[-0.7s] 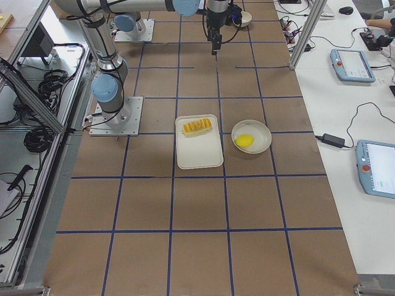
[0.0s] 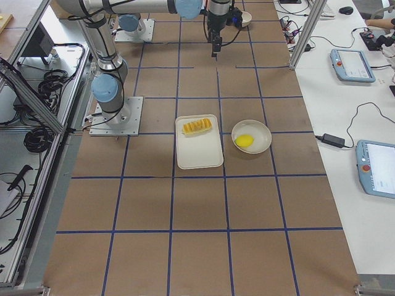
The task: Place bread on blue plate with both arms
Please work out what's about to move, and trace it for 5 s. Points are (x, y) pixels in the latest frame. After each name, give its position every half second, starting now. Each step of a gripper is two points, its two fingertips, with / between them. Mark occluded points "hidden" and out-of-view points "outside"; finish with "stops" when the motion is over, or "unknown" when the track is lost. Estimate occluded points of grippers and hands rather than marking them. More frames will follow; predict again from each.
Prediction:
blue plate: hidden hidden hidden (197, 1) (197, 1) (197, 1) (197, 1) (197, 0) hidden hidden (204, 7)
black gripper: (214, 57)/(214, 54) (210, 78)/(209, 74) (206, 100)/(205, 95) (205, 114)/(203, 109) (206, 120)/(204, 115) (207, 125)/(205, 120) (208, 128)/(206, 122) (207, 132)/(205, 125) (205, 133)/(203, 126) (204, 131)/(202, 125) (205, 128)/(203, 122)

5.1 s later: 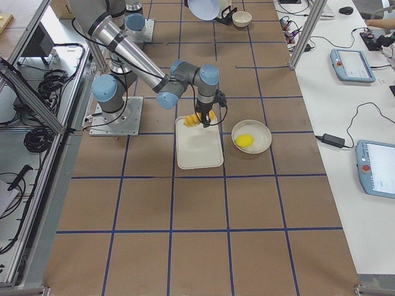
ridged yellow bread: (199, 118) (205, 96) (210, 74) (214, 54) (215, 50) (220, 58) (222, 64) (219, 61) (215, 59) (215, 61) (216, 62)
blue plate: (204, 7) (208, 27) (212, 47) (215, 64) stops
black gripper: (206, 127)/(204, 121) (210, 105)/(209, 100) (215, 84)/(214, 78) (218, 65)/(218, 59) (218, 60)/(218, 55) (224, 67)/(223, 62) (226, 71)/(225, 66) (222, 68)/(221, 63) (217, 65)/(217, 60) (220, 61)/(220, 57) (223, 57)/(223, 53)

